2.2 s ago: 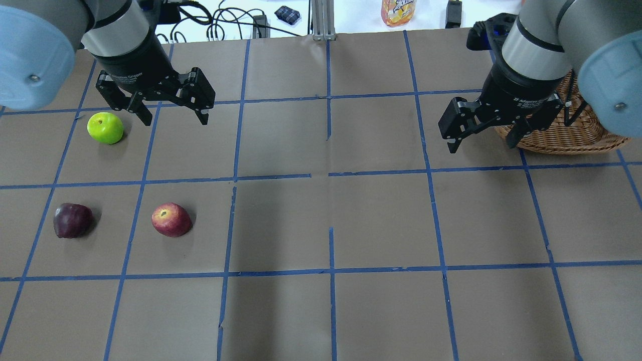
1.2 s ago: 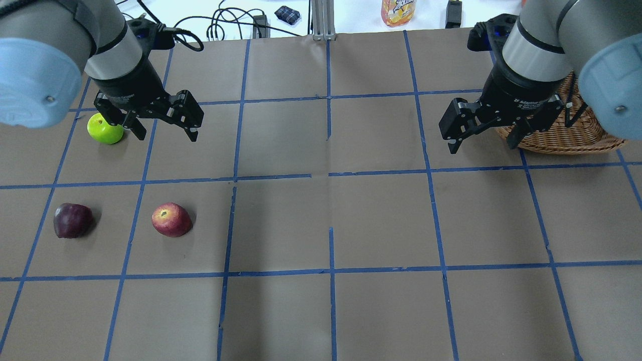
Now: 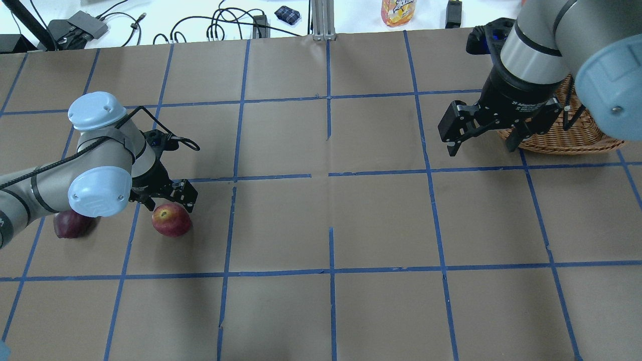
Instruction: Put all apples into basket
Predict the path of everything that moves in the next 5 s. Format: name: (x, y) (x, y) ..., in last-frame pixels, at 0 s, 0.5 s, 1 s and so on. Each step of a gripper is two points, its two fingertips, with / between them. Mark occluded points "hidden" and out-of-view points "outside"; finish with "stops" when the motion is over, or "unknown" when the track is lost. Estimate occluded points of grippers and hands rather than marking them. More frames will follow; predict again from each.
red apple: (172, 220) (172, 220) (180, 209) (222, 181) (302, 168) (330, 175) stops
robot's left gripper: (156, 207)/(191, 208) (158, 217)/(192, 218) (167, 210)/(195, 210) (209, 178)/(237, 171) (296, 173)/(323, 161) (313, 177)/(345, 163) (287, 152)/(322, 137) (208, 144)/(248, 137) (126, 154)/(165, 151) (90, 169)/(125, 171) (52, 189)/(85, 199)
robot's right gripper: (452, 152)/(506, 148) (452, 152)/(505, 148) (451, 151)/(504, 147) (450, 149)/(503, 145) (448, 151)/(498, 148) (443, 149)/(491, 146) (429, 140)/(476, 140) (380, 140)/(422, 142) (339, 148)/(377, 150) (323, 159)/(359, 161) (319, 166)/(354, 168)

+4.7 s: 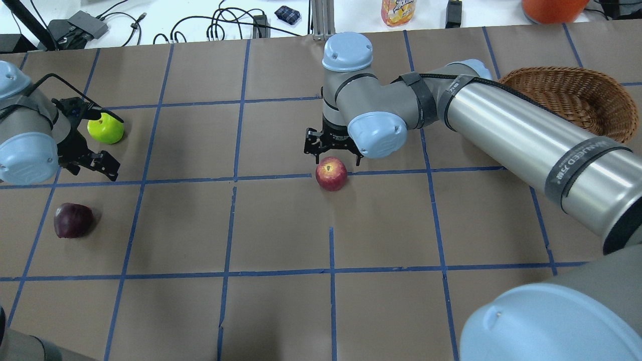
red apple: (331, 174) (331, 174) (331, 174) (357, 164) (406, 145) (454, 126) (518, 106) (557, 98) (579, 96) (589, 98) (590, 101)
dark purple apple: (73, 221) (74, 222) (76, 223) (101, 215) (146, 198) (192, 182) (275, 173) (313, 172) (319, 173) stops
robot's left gripper: (80, 173)/(115, 178) (51, 199)/(82, 210) (66, 216)/(94, 226) (71, 219)/(95, 227) (78, 206)/(105, 212) (158, 184)/(190, 184) (268, 169)/(297, 163) (307, 178)/(334, 168) (298, 167)/(330, 154) (228, 146)/(261, 137) (139, 128)/(174, 128)
robot's right gripper: (321, 162)/(357, 164) (317, 167)/(353, 169) (316, 170)/(351, 172) (316, 173)/(349, 175) (329, 161)/(359, 164) (421, 129)/(456, 133) (505, 105)/(543, 105) (541, 98)/(575, 94) (568, 98)/(599, 91) (581, 100)/(610, 91) (580, 107)/(609, 99)

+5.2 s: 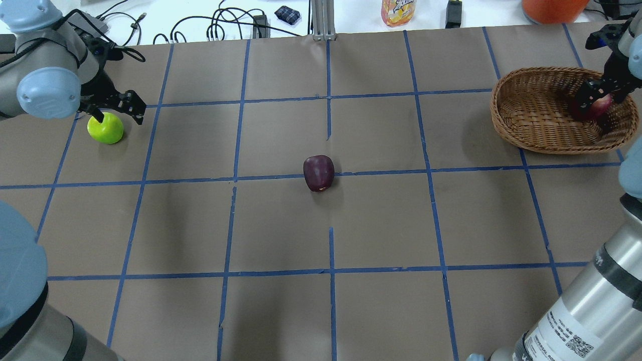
dark purple apple: (319, 173) (319, 173) (319, 173) (319, 173) (319, 173) (319, 173) (319, 173) (319, 171) (342, 161) (413, 133) (484, 105)
green apple: (105, 127) (105, 127) (105, 127) (105, 127) (105, 127) (105, 127) (111, 126) (118, 124) (140, 123) (193, 123) (245, 124)
robot's left gripper: (106, 120)/(142, 122) (73, 115)/(109, 118) (79, 118)/(113, 121) (82, 118)/(115, 121) (89, 123)/(120, 126) (91, 125)/(122, 128) (91, 129)/(121, 131) (95, 126)/(122, 128) (126, 123)/(154, 123) (175, 126)/(205, 123) (250, 130)/(281, 126)
robot's right gripper: (584, 109)/(618, 100) (580, 105)/(616, 96) (501, 94)/(540, 93) (402, 102)/(442, 106) (337, 129)/(375, 132) (312, 153)/(349, 156) (303, 169)/(338, 171) (301, 177)/(335, 178) (313, 164)/(342, 165) (397, 119)/(428, 122) (480, 103)/(513, 104)

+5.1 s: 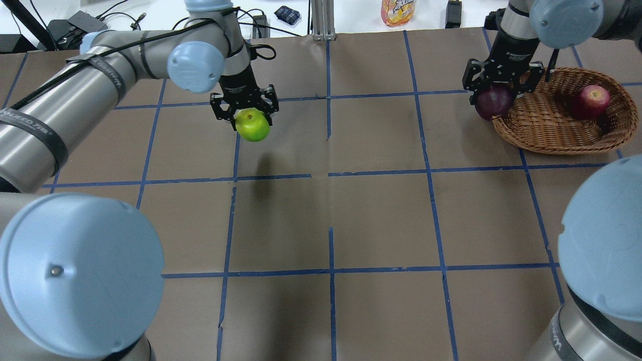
dark purple apple: (494, 101) (540, 98) (555, 101) (560, 105) (562, 109) (562, 109) (562, 109) (562, 109) hidden (562, 109) (562, 109)
green apple: (253, 124) (320, 154) (330, 165) stops
robot's left gripper: (261, 132)/(293, 128) (307, 158)/(337, 150) (314, 173)/(346, 163) (288, 141)/(325, 128) (219, 132)/(262, 121) (199, 123)/(239, 117) (162, 115)/(209, 110) (155, 117)/(203, 111) stops
robot's right gripper: (486, 103)/(519, 103) (523, 101)/(556, 98) (538, 103)/(569, 99) (549, 108)/(578, 103) (548, 112)/(581, 107) (532, 101)/(569, 98) (438, 94)/(477, 95) (359, 115)/(397, 121) (319, 139)/(355, 144) (313, 152)/(348, 157) (316, 165)/(351, 169)

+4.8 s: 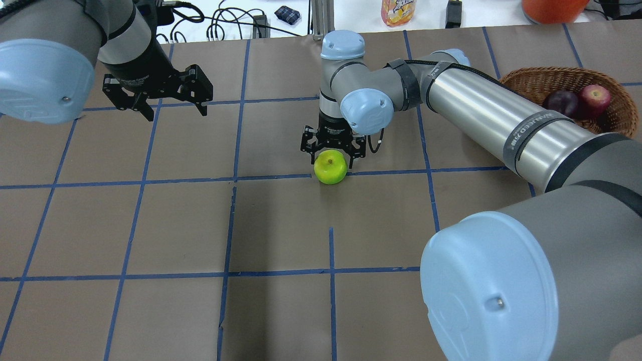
green apple: (330, 166) (334, 162) (357, 131) (469, 91) (495, 97) (521, 103) (531, 109) (530, 117) stops
robot's right gripper: (316, 163)/(350, 166) (318, 164)/(349, 168) (345, 125)/(378, 130) (451, 89)/(487, 92) (505, 92)/(541, 92) (516, 102)/(550, 102) (514, 107)/(550, 107) (527, 98)/(568, 97) (509, 74)/(557, 70) (446, 96)/(502, 93) (434, 131)/(487, 129)

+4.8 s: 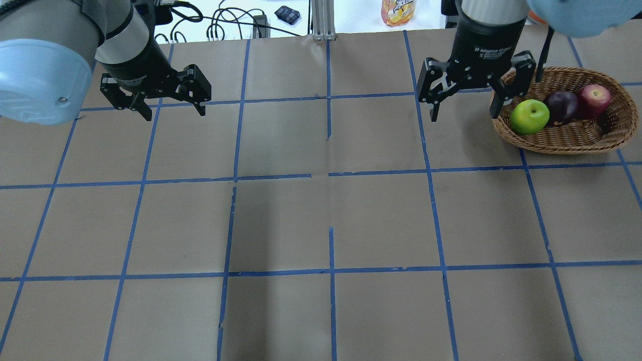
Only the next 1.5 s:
robot's right gripper: (433, 127)/(488, 124) (446, 126)/(500, 125) (464, 126)/(520, 126) (469, 124)/(528, 125)

